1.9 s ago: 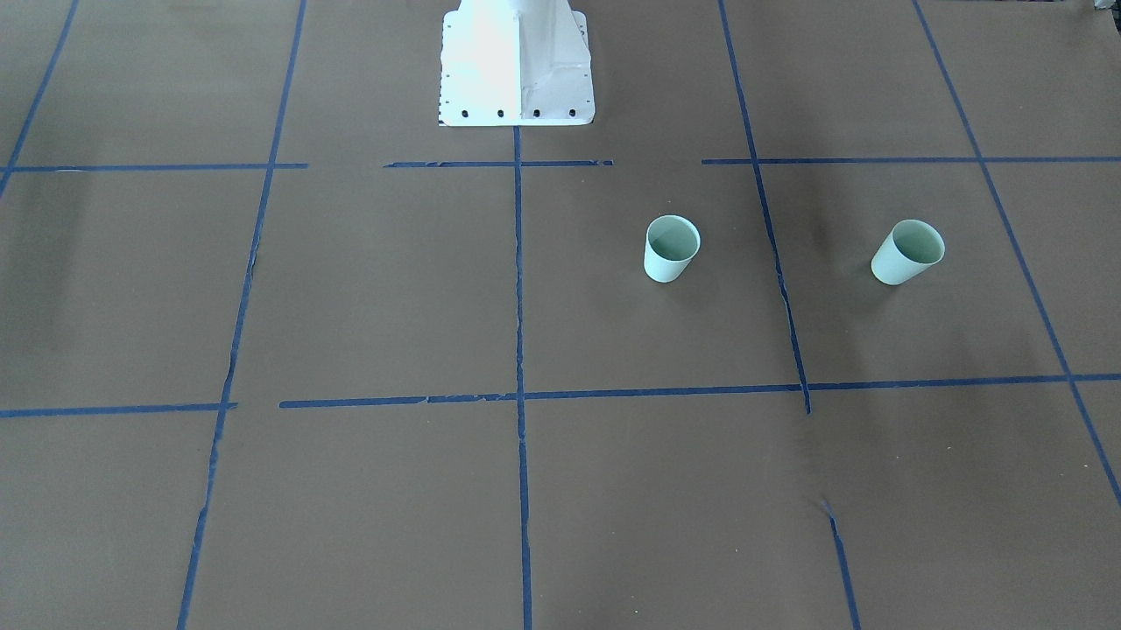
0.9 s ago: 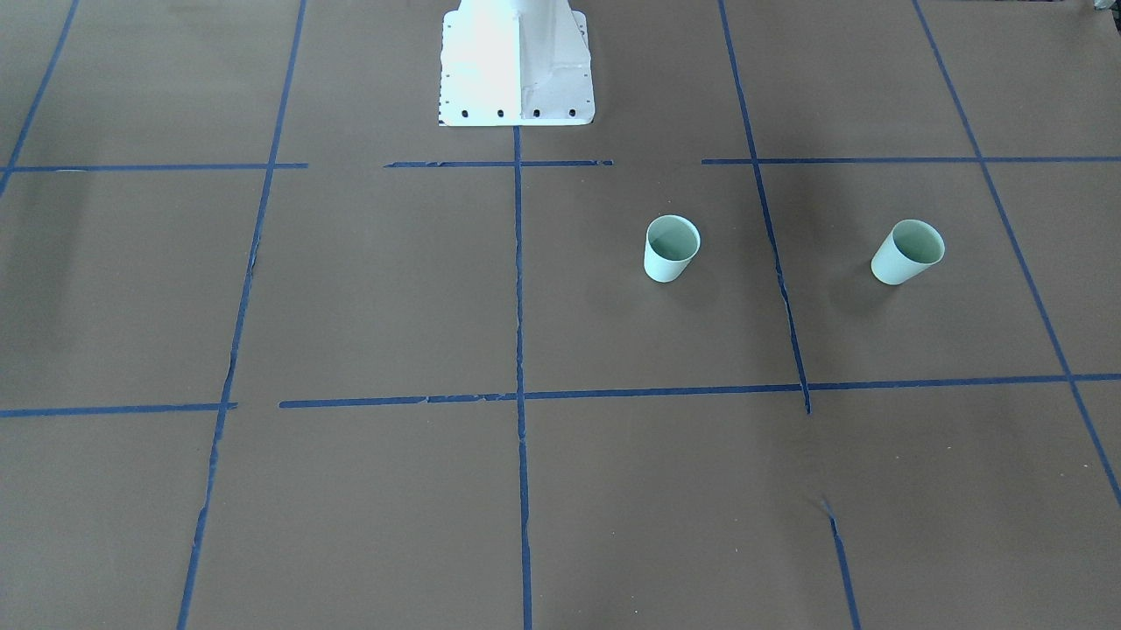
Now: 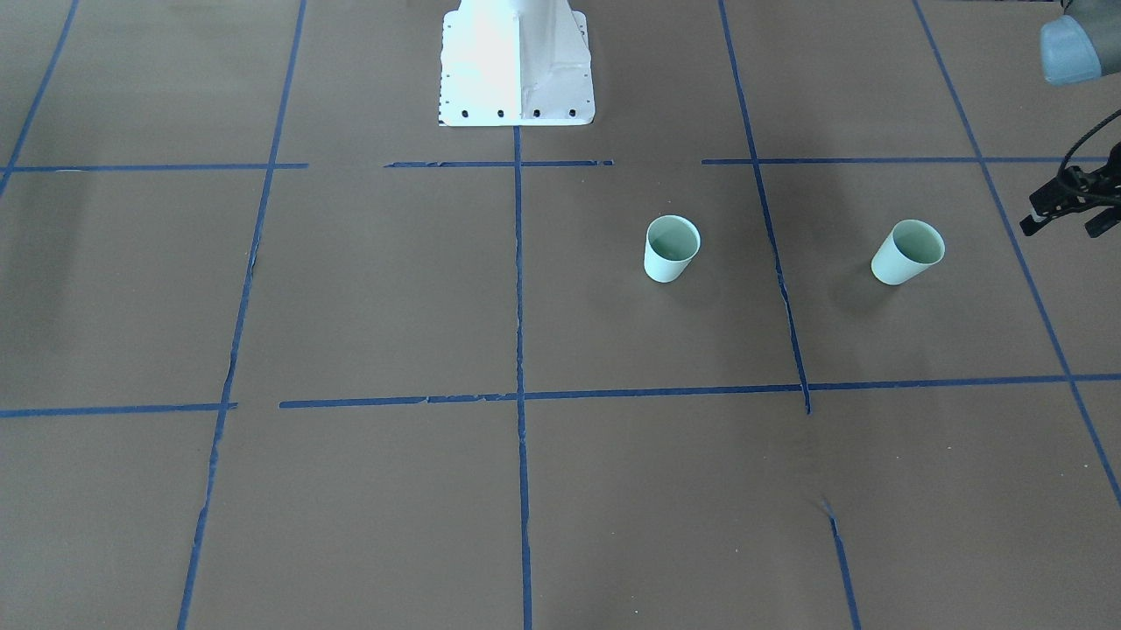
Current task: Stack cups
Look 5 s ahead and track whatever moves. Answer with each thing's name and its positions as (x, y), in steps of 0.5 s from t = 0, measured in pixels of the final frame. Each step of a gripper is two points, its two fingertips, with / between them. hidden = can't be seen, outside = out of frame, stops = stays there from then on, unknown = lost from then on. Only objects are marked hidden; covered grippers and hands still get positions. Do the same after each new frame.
mint green cup: (907, 252) (907, 252) (907, 252) (907, 252) (906, 252) (899, 245) (894, 211) (864, 185) (765, 184) (724, 201) (695, 212)
robot's left gripper: (1082, 233)/(1022, 231) (1009, 232)/(957, 230) (986, 246)/(934, 245) (964, 249)/(912, 247) (950, 254)/(909, 251) (921, 249)/(918, 249) (922, 211)/(920, 211) (889, 185)/(887, 185) (776, 180)/(774, 180) (732, 199)/(730, 199) (718, 211)/(716, 212)

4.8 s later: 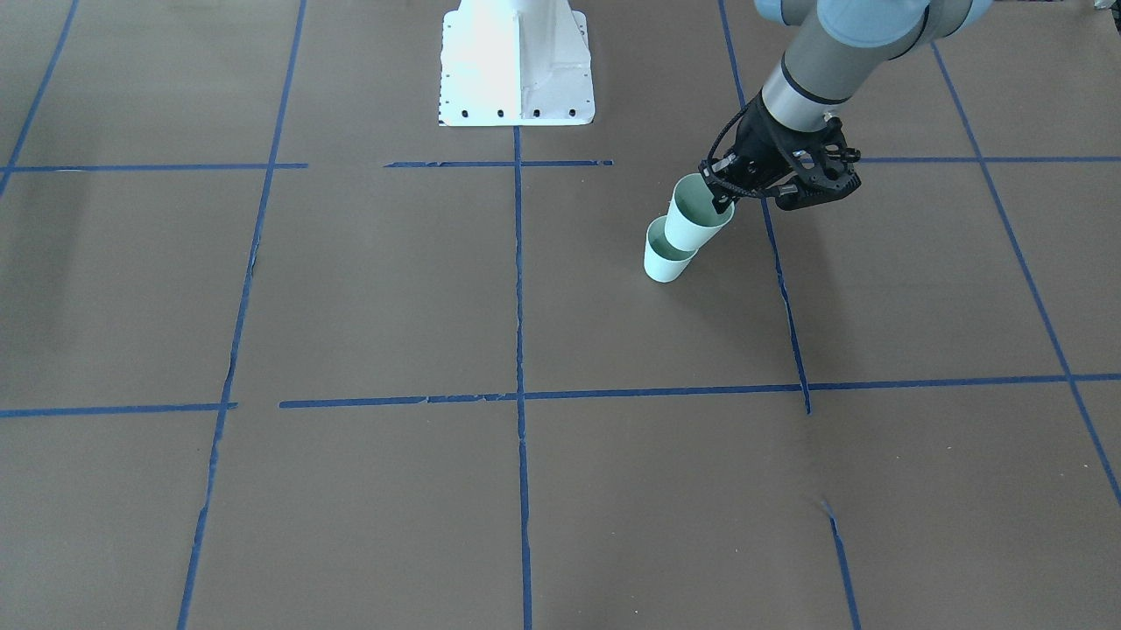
mint green cup: (697, 212) (691, 214) (685, 216) (681, 220) (678, 228) (676, 236) stops
robot's left gripper: (719, 208)/(717, 209) (716, 217)/(715, 218) (705, 213)/(703, 213) (705, 212)/(694, 214) (745, 212)/(690, 218) (888, 252)/(820, 250) (1077, 247)/(1005, 249) outside outside outside outside

